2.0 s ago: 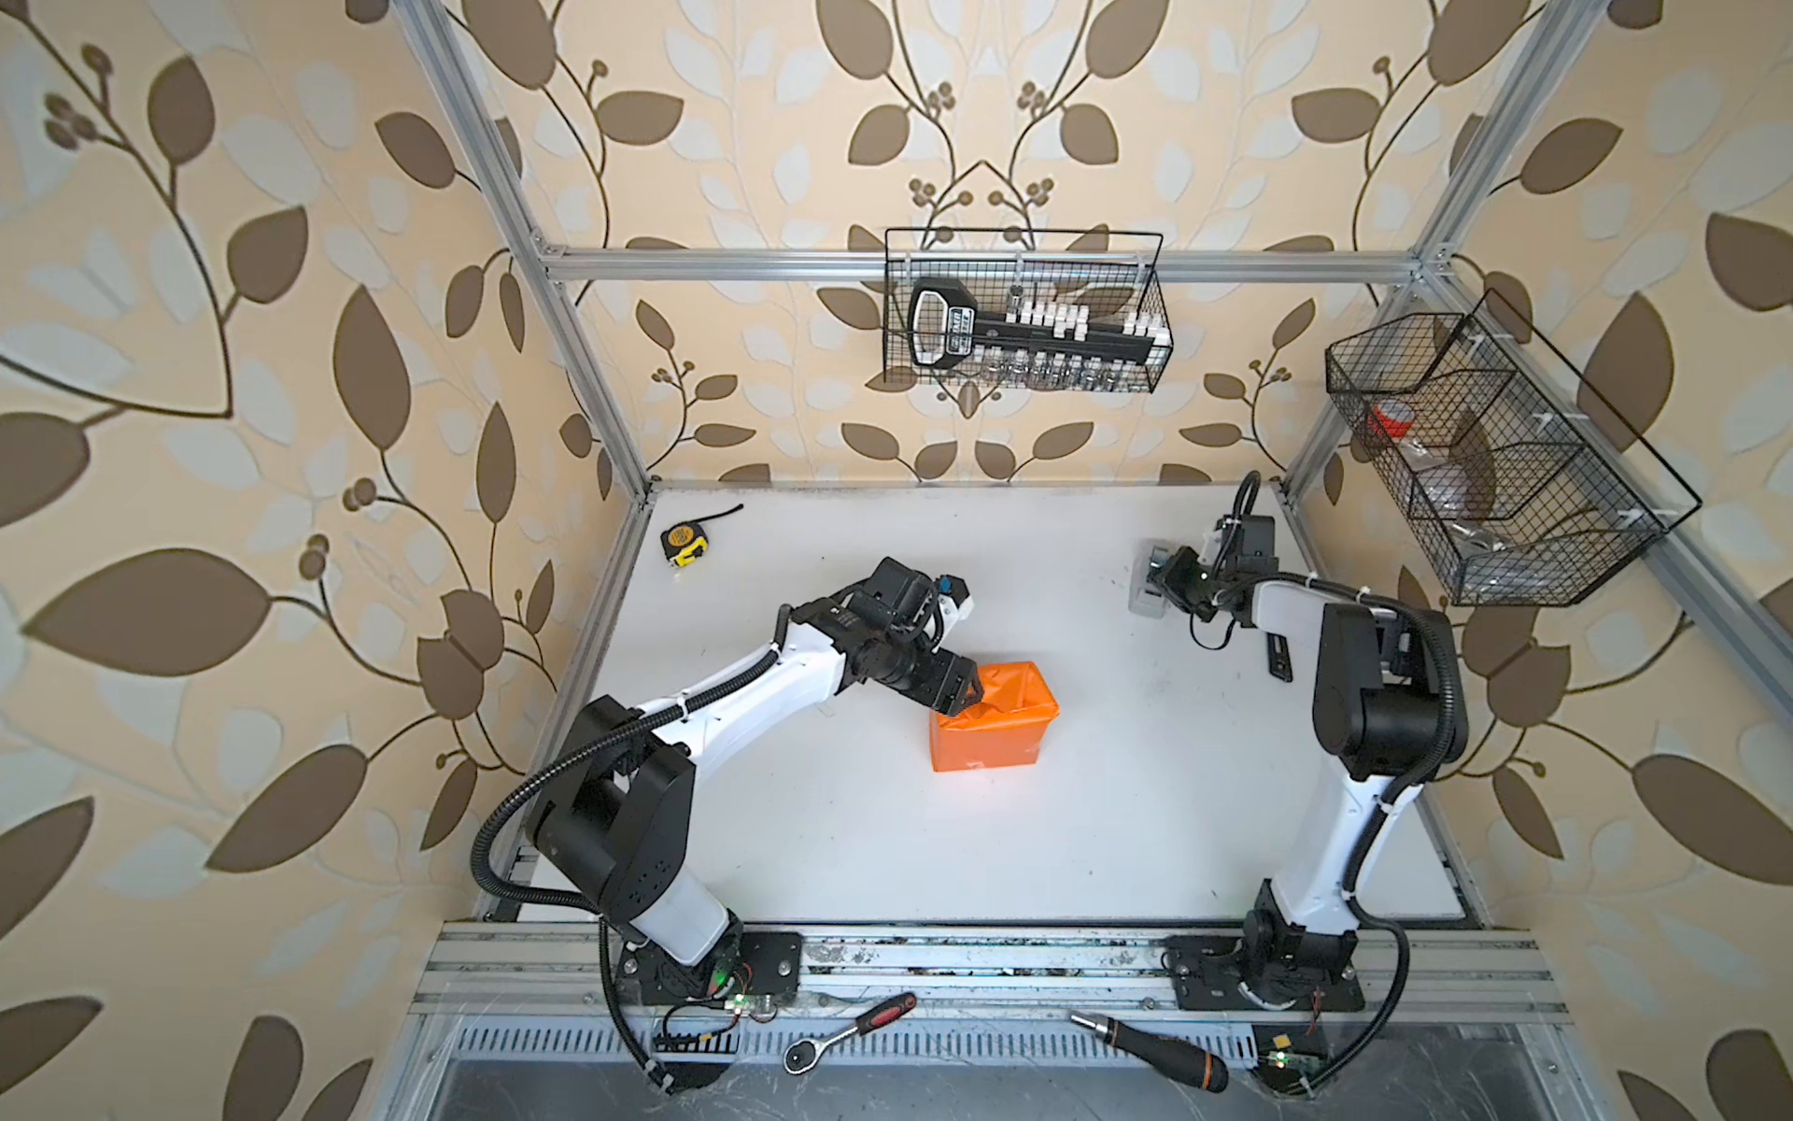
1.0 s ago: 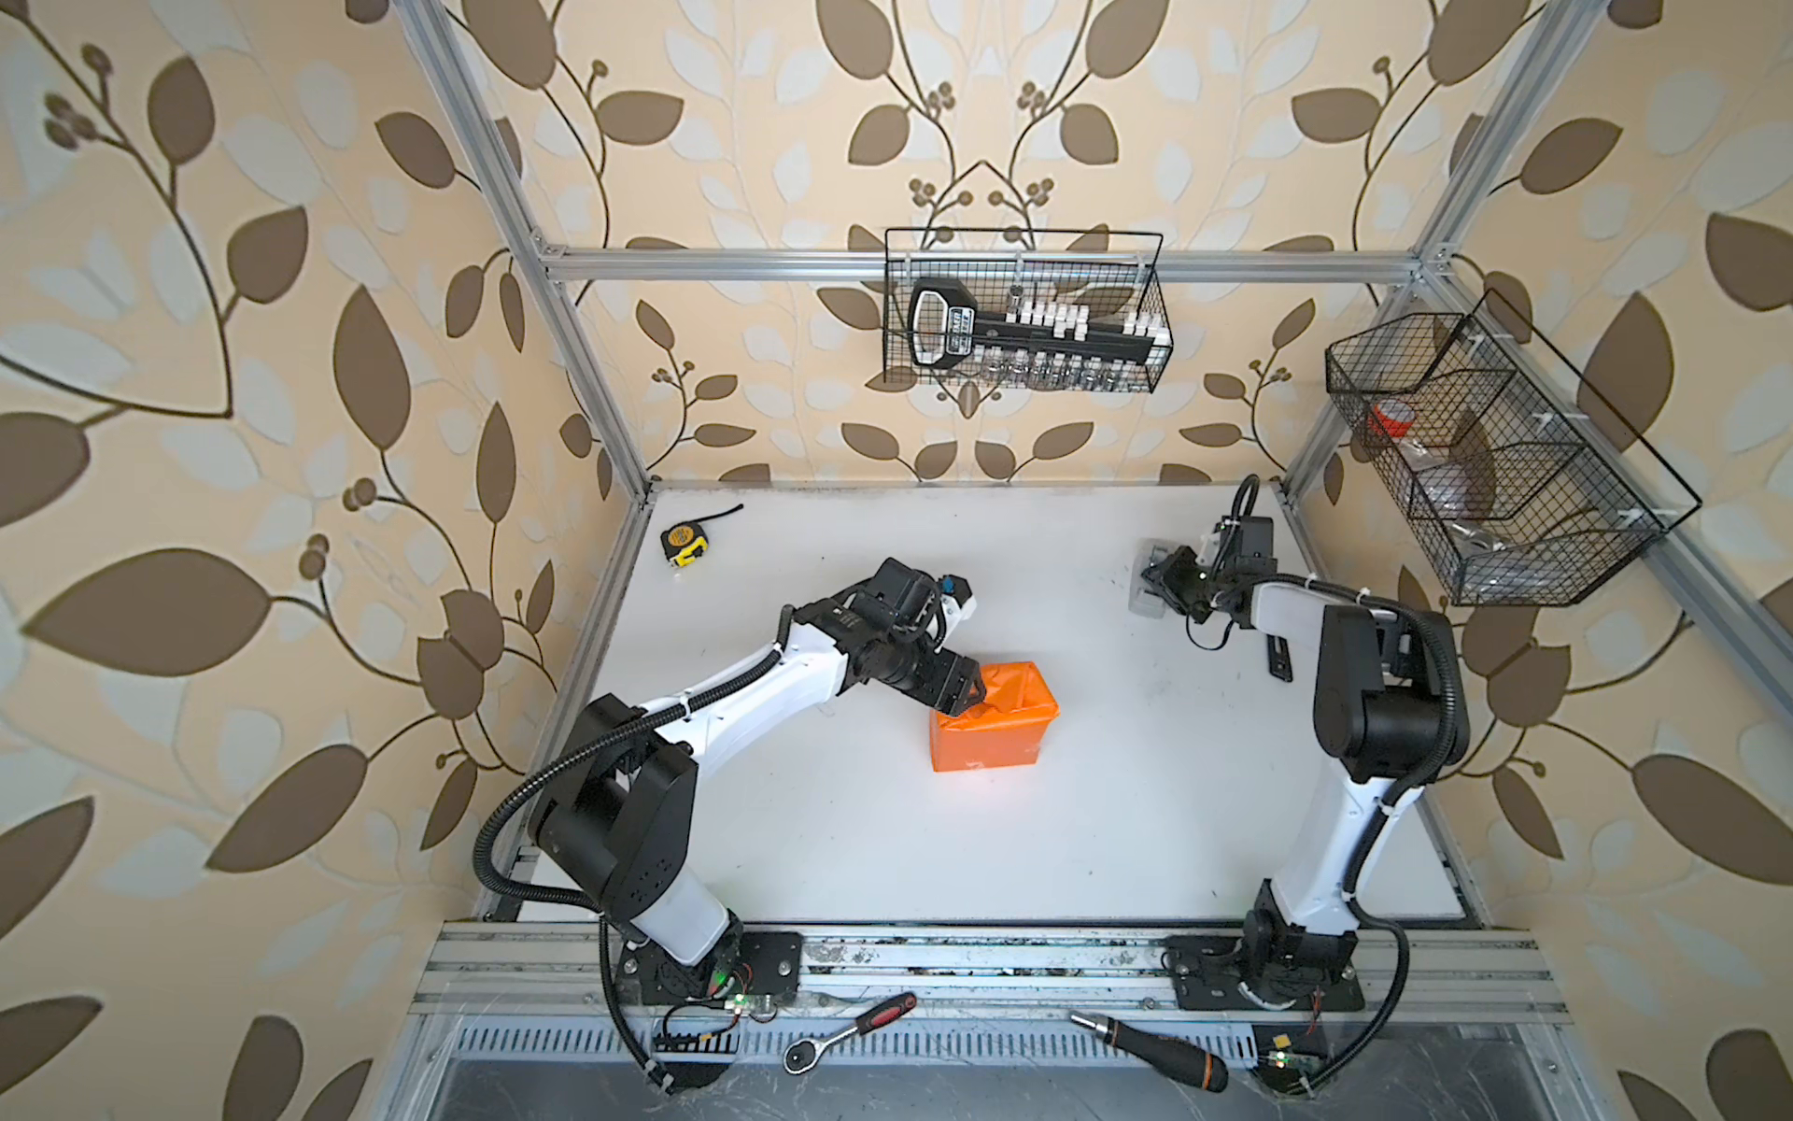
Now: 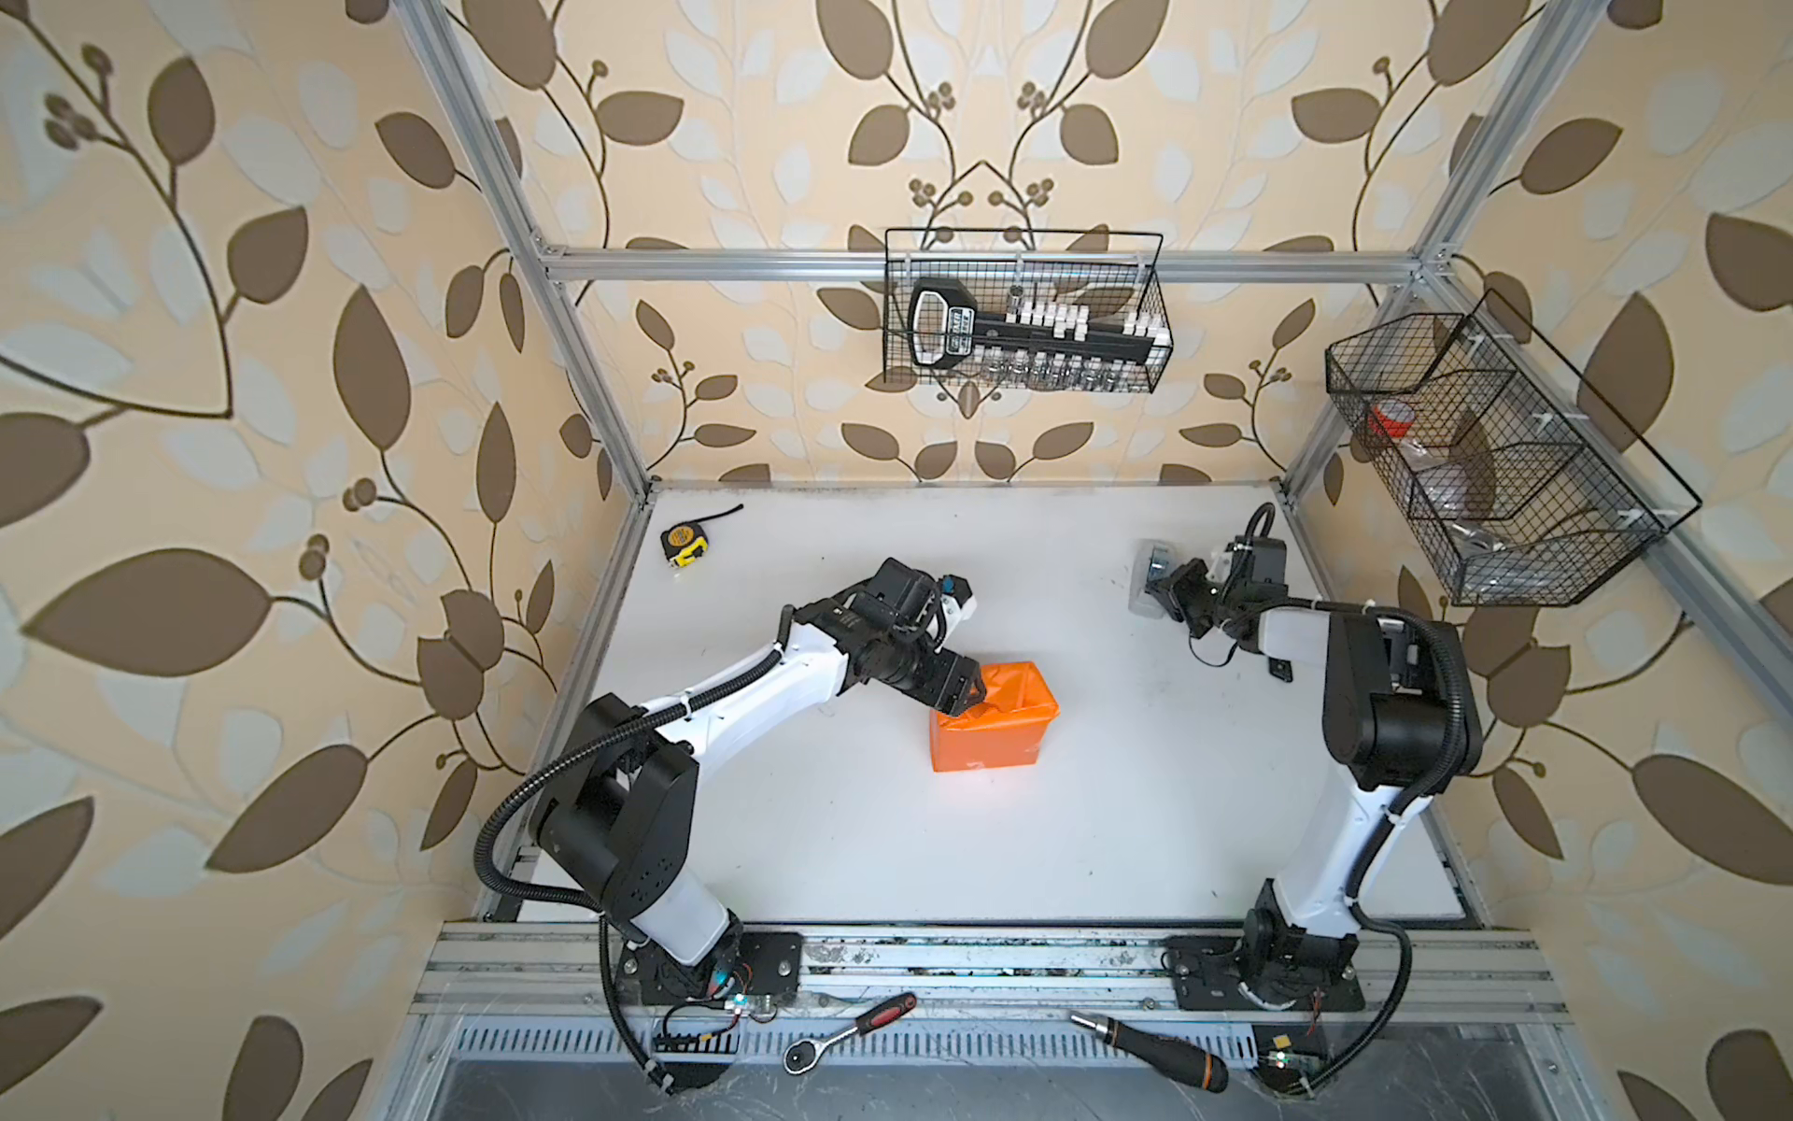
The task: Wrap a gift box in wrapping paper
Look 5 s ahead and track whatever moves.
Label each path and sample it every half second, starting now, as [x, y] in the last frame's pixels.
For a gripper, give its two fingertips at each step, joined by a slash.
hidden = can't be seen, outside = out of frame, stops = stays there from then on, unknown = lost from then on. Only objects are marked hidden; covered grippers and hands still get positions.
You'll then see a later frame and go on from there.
robot's right gripper: [1149, 583]/[1150, 584] [1146, 592]/[1147, 593] [1148, 608]/[1149, 609] [1151, 616]/[1152, 618] [1151, 622]/[1151, 624] [1159, 616]/[1160, 617] [1158, 620]/[1159, 621] [1172, 624]/[1173, 625] [1195, 657]/[1195, 658] [1099, 637]/[1100, 638] [1017, 692]/[1018, 692]

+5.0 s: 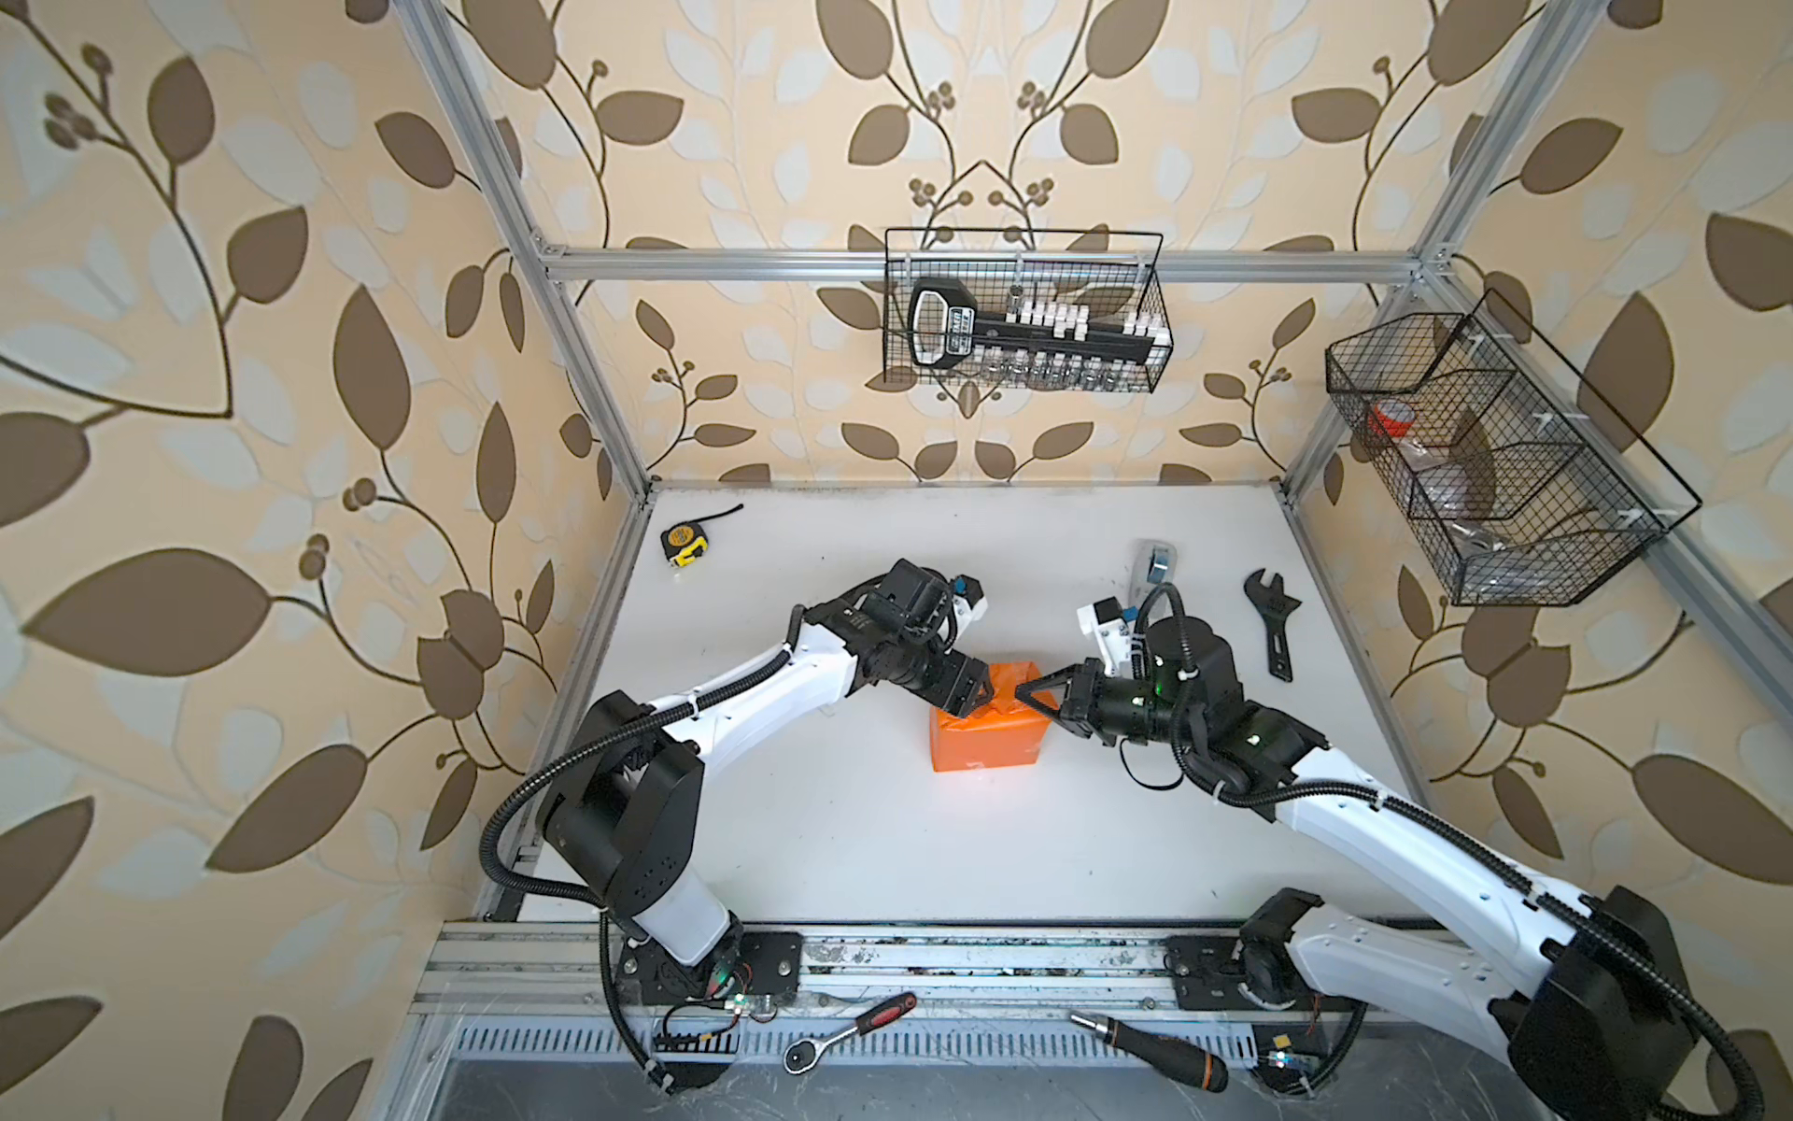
robot's right gripper: [1017, 692]/[1018, 692] [1005, 702]/[1006, 703] [1002, 723]/[1003, 724] [1001, 721]/[1004, 723] [1002, 715]/[1010, 723] [1006, 714]/[1016, 725] [1027, 733]/[1039, 744] [1045, 697]/[1047, 697] [997, 694]/[998, 694] [1001, 705]/[1002, 705] [1008, 714]/[1009, 714]

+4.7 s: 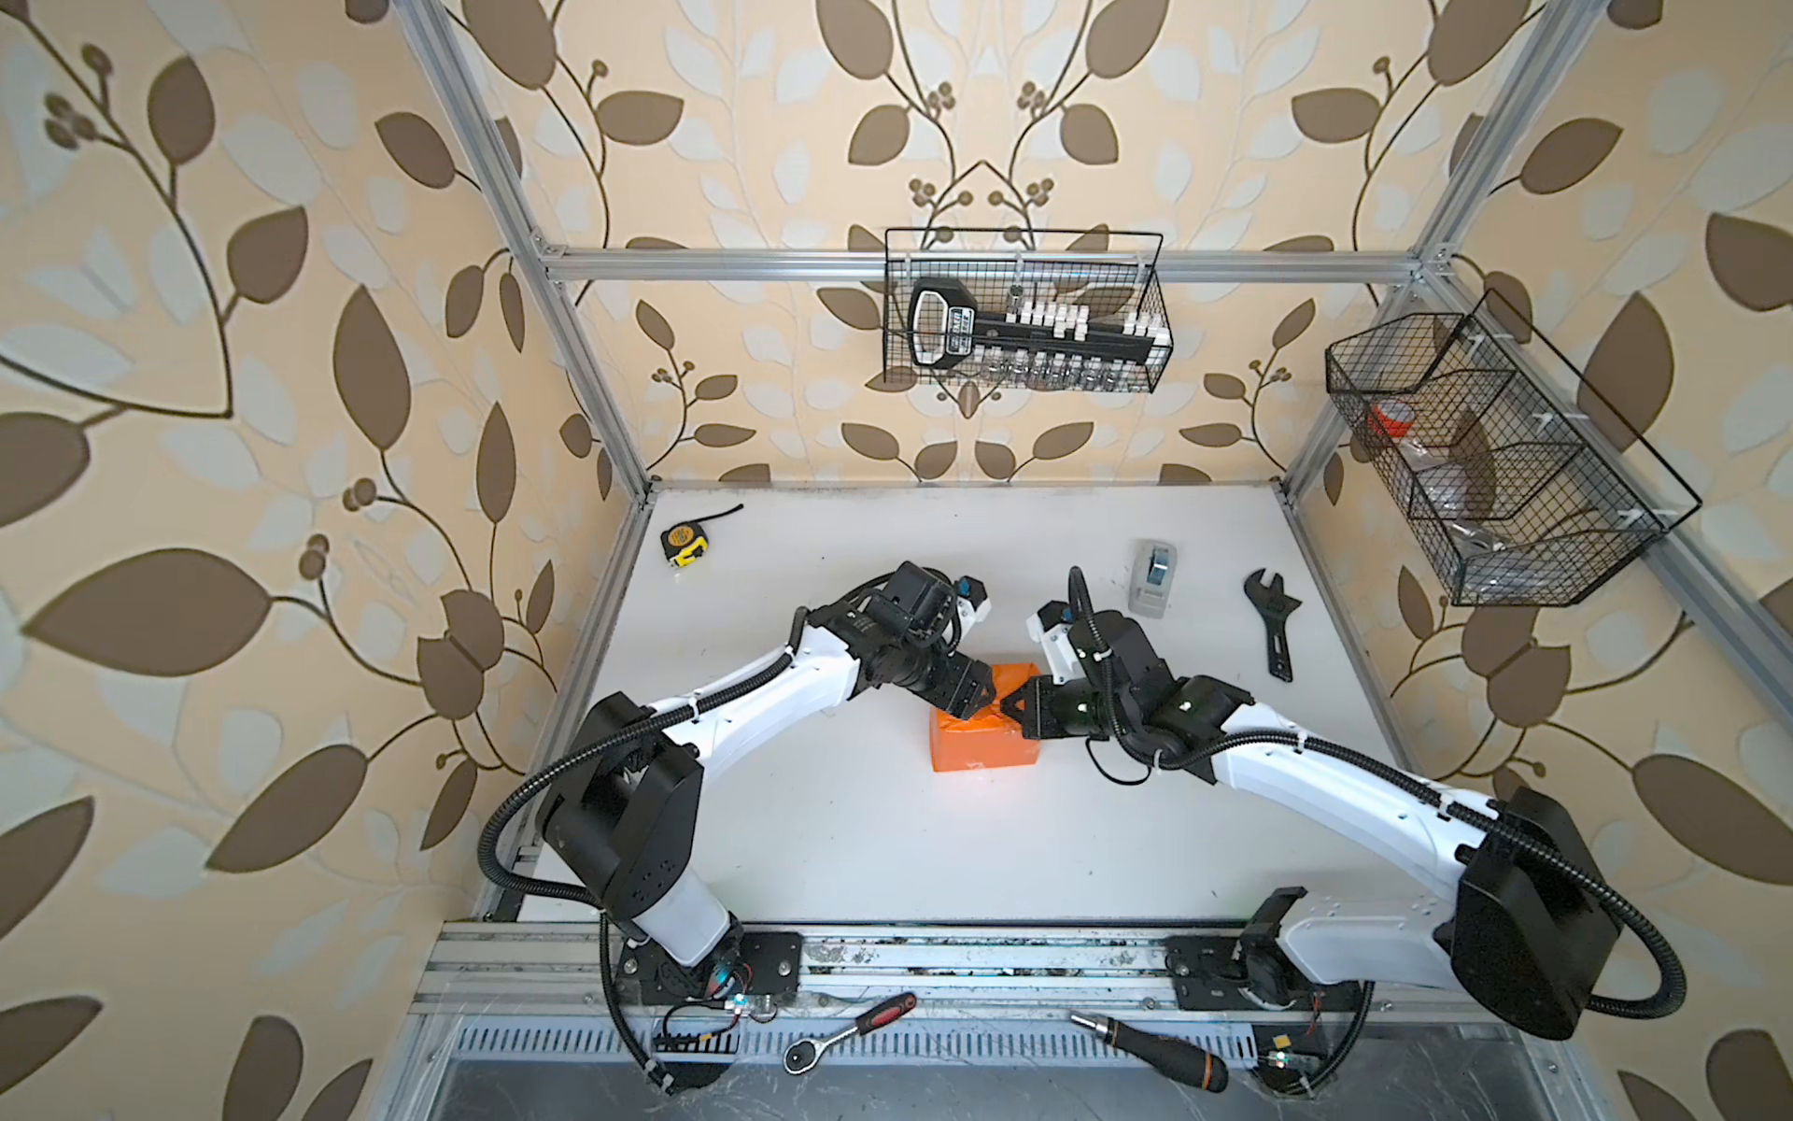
orange wrapped gift box: [989, 715] [989, 715] [989, 715] [989, 715] [989, 715] [989, 715] [989, 715] [986, 706] [972, 660] [967, 628] [967, 628]
robot's left gripper: [950, 676]/[993, 700] [950, 676]/[993, 700] [950, 676]/[993, 700] [950, 676]/[993, 700] [949, 674]/[993, 698] [951, 671]/[996, 696] [950, 672]/[996, 698] [939, 660]/[987, 686] [874, 605]/[935, 627] [810, 600]/[888, 619] [818, 568]/[896, 589]
robot's right gripper: [1002, 706]/[1004, 706] [1005, 718]/[1006, 718] [1003, 735]/[1004, 735] [1010, 736]/[1011, 736] [1011, 737]/[1012, 737] [1038, 753]/[1039, 754] [1002, 741]/[1003, 741] [1017, 738]/[1018, 738] [971, 645]/[972, 645] [1040, 571]/[1046, 572] [1208, 586]/[1287, 605]

